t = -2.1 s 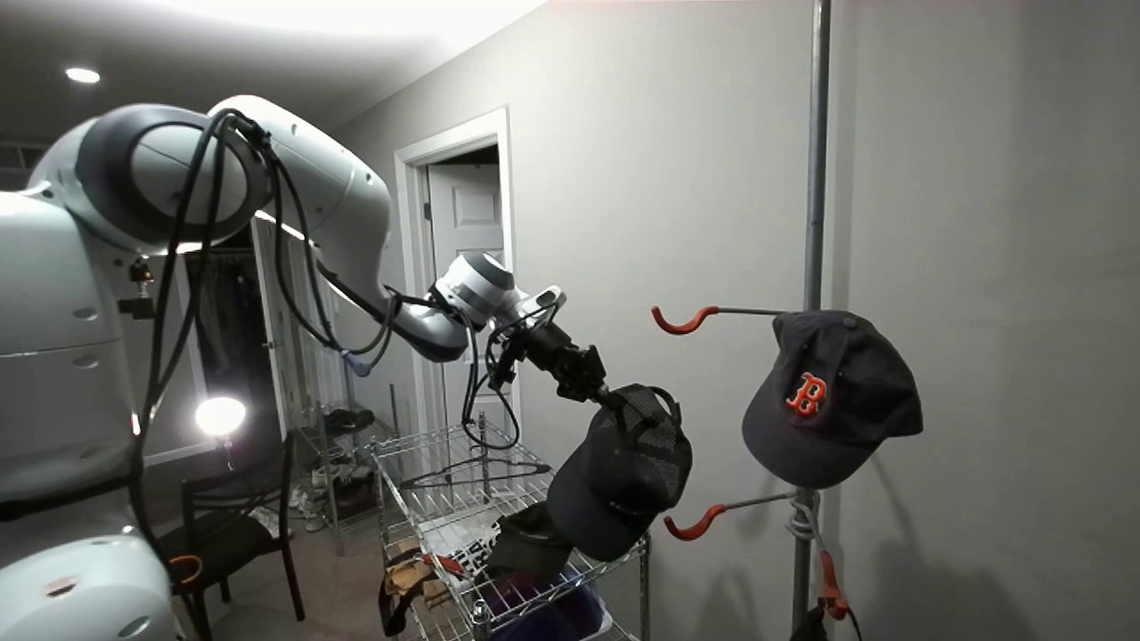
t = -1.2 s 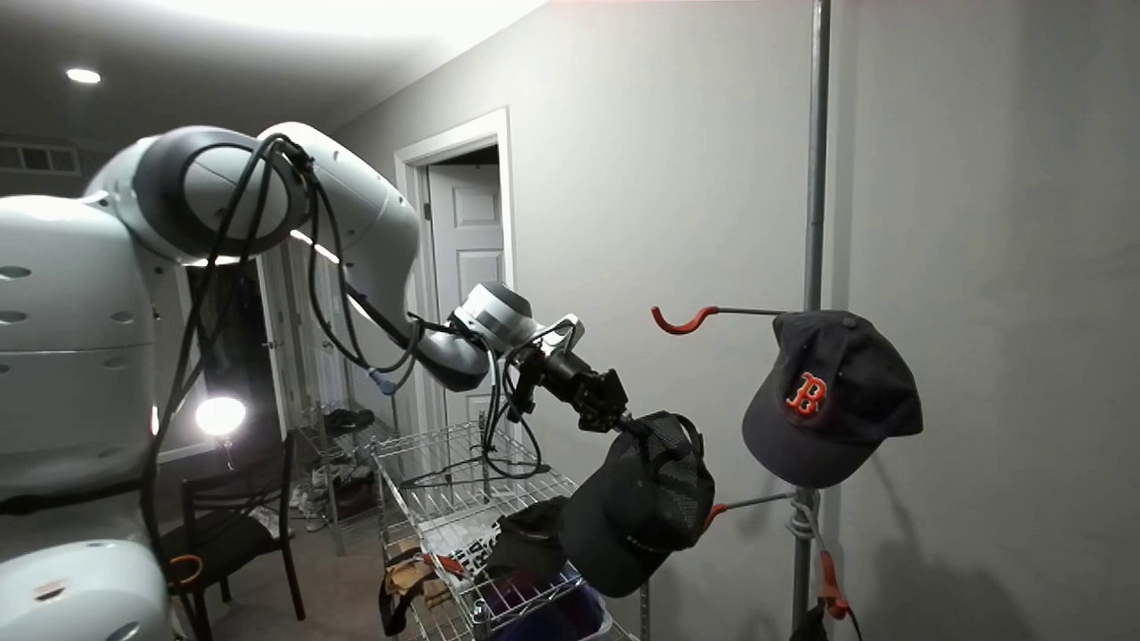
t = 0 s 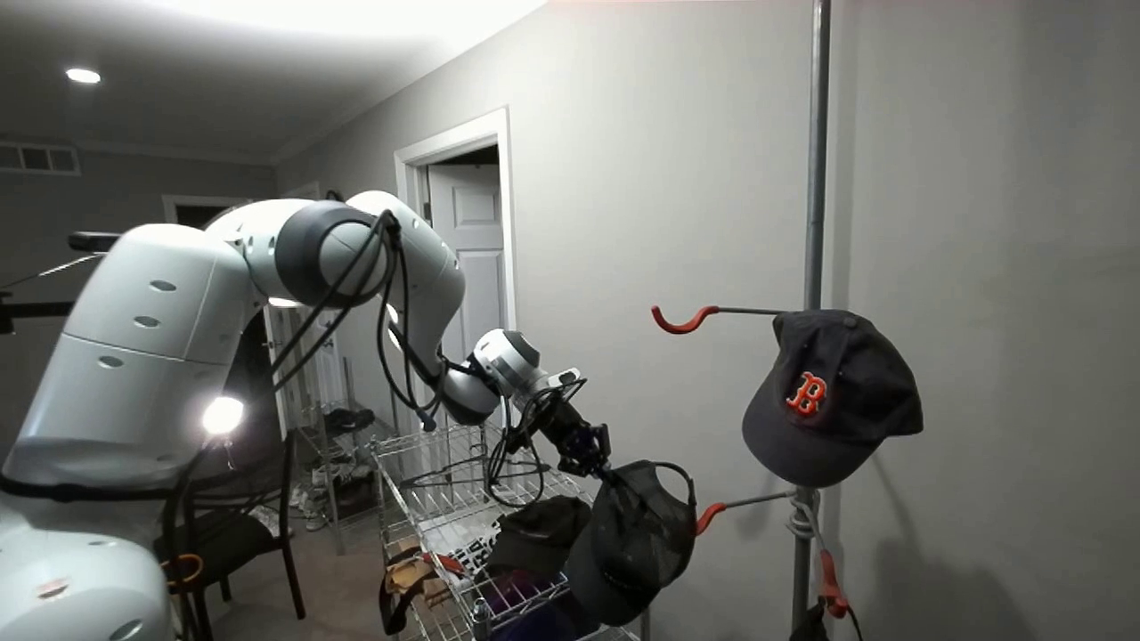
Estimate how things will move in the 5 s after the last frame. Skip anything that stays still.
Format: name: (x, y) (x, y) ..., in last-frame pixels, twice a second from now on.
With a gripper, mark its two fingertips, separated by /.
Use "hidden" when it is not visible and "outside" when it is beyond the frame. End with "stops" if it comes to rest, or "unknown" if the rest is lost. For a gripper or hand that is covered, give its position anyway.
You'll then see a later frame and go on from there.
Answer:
black mesh cap: (631, 541) (628, 552) (650, 580) (685, 576) (663, 580) (651, 580) (657, 579) (668, 578) (679, 577) (677, 578) (665, 579)
gripper: (616, 483)/(615, 484) (606, 490)/(604, 491) (609, 489)/(596, 498) (612, 479)/(583, 499) (583, 477)/(547, 496) (558, 482)/(522, 496) (536, 474)/(500, 483) (541, 484)/(506, 486) (544, 501)/(510, 500) (544, 519)/(515, 515) (538, 524)/(525, 523)

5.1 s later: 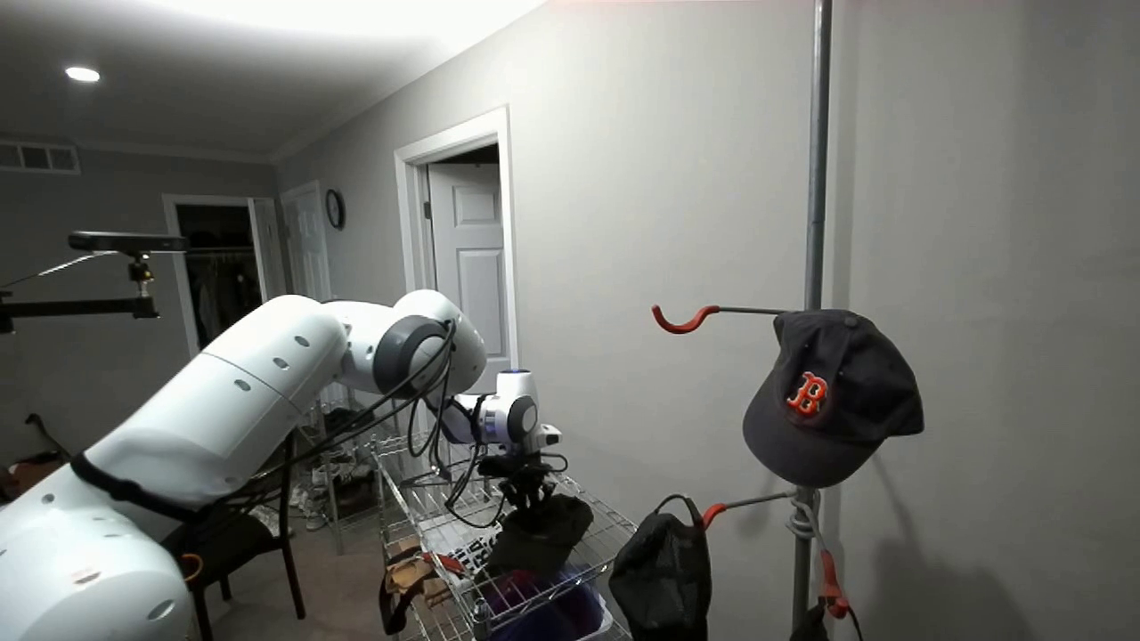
black cap with white lettering: (538, 541) (542, 533) (572, 497) (573, 438) (578, 388) (582, 338) (583, 311) (595, 297) (617, 310) (627, 343) (620, 374)
gripper: (536, 524)/(527, 522) (538, 517)/(535, 516) (567, 464)/(564, 465) (566, 406)/(563, 407) (568, 357)/(566, 358) (566, 308)/(565, 311) (563, 280)/(562, 283) (570, 262)/(570, 265) (593, 274)/(593, 277) (607, 317)/(606, 320) (599, 347)/(598, 349)

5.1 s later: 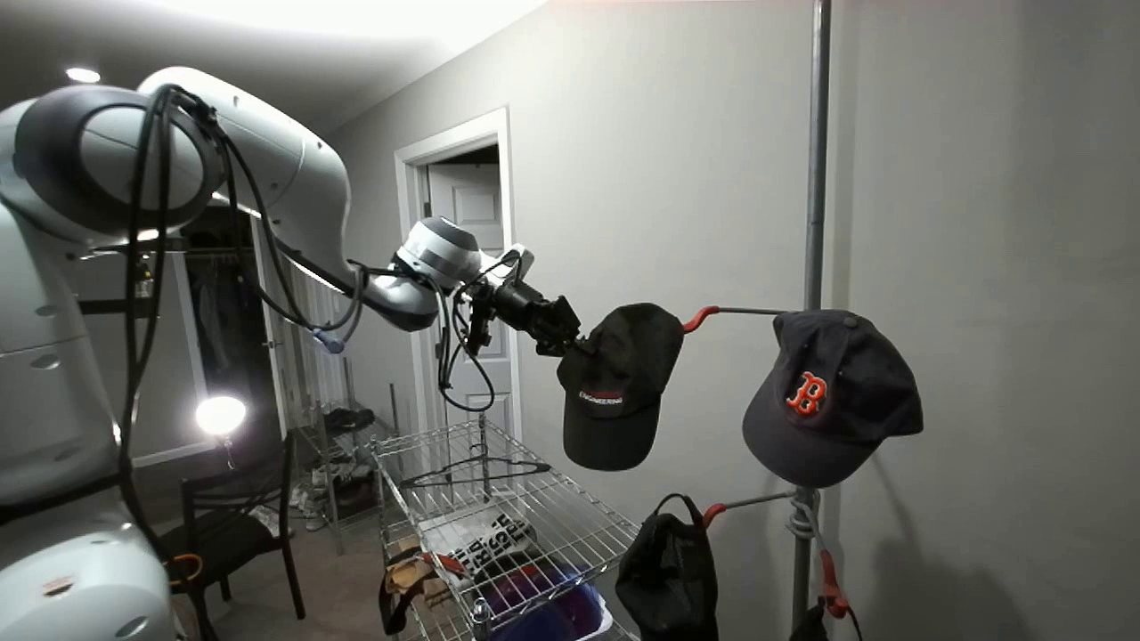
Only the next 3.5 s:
black cap with white lettering: (618, 383) (613, 386) (633, 400) (654, 414) (662, 412) stops
gripper: (596, 352)/(595, 355) (590, 360)/(588, 363) (590, 357)/(578, 375) (586, 370)/(561, 393) (560, 398)/(534, 411) (534, 400)/(515, 409) (529, 393)/(515, 401) (530, 392)/(515, 400)

